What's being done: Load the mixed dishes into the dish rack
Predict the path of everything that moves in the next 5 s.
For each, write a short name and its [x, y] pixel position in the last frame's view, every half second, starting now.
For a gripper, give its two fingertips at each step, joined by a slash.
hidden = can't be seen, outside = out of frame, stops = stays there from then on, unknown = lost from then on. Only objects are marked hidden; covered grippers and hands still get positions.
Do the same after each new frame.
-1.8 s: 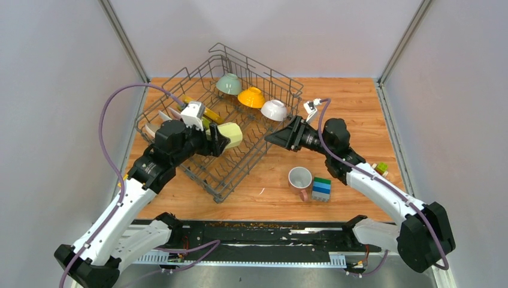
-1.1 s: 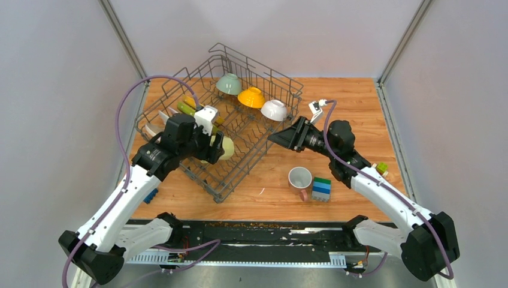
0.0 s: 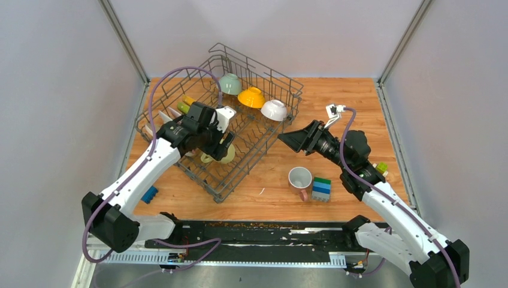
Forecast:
pale green mug: [221, 152] [225, 155] [227, 157] stops
robot's left gripper: [210, 142]/[225, 153] [215, 144]/[229, 156] [218, 146]/[232, 157] [218, 146]/[232, 158] [218, 146]/[232, 158] [217, 145]/[233, 158] [218, 146]/[232, 157] [220, 145]/[236, 158] [215, 141]/[233, 155] [209, 132]/[229, 143] [217, 129]/[238, 140]
robot's right gripper: [279, 135]/[285, 135] [279, 135]/[286, 135] [279, 135]/[286, 136] [279, 136]/[286, 136] [279, 136]/[286, 136] [279, 136]/[286, 136] [279, 136]/[286, 136] [279, 136]/[286, 136] [279, 137]/[287, 137] [285, 142]/[295, 144] [295, 162]/[307, 165]

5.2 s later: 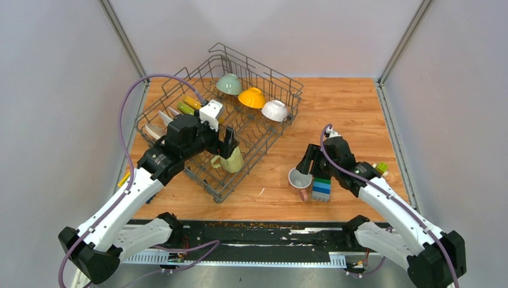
pink patterned mug: [300, 181] [299, 179] [297, 175] [295, 171] [290, 164] [282, 154] [277, 149] [274, 148] [273, 148] [271, 142] [264, 133]
robot's left gripper: [219, 130]/[239, 142] [219, 132]/[239, 143] [220, 132]/[239, 143] [218, 132]/[238, 143] [228, 131]/[246, 143] [253, 134]/[262, 146] [267, 138]/[268, 149] [269, 137]/[268, 147] [269, 139]/[269, 147] [268, 137]/[269, 143] [251, 121]/[256, 123]
robot's right gripper: [298, 168]/[311, 171] [302, 173]/[313, 175] [306, 177]/[309, 178] [305, 175]/[307, 176] [302, 160]/[303, 160] [288, 149]/[289, 149] [281, 141]/[282, 141] [277, 141]/[278, 140] [277, 140]/[277, 139] [275, 138]/[275, 137] [271, 136]/[275, 136]

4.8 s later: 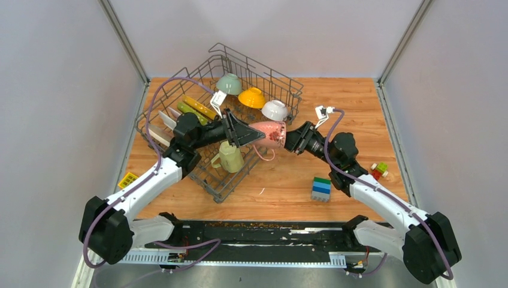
pink patterned mug: [268, 136] [256, 126] [250, 117] [250, 119] [252, 126] [255, 129] stops
robot's left gripper: [259, 129]/[263, 132] [245, 118]/[253, 119] [237, 110]/[250, 110] [234, 110]/[249, 111] [242, 116]/[257, 118] [246, 121]/[260, 124] [246, 122]/[261, 125] [244, 121]/[261, 125] [240, 123]/[255, 126] [249, 119]/[261, 124] [242, 120]/[262, 128]
robot's right gripper: [271, 136]/[274, 136] [271, 136]/[275, 137] [273, 137]/[278, 138] [279, 136]/[285, 137] [282, 137]/[289, 137] [284, 136]/[291, 136] stops

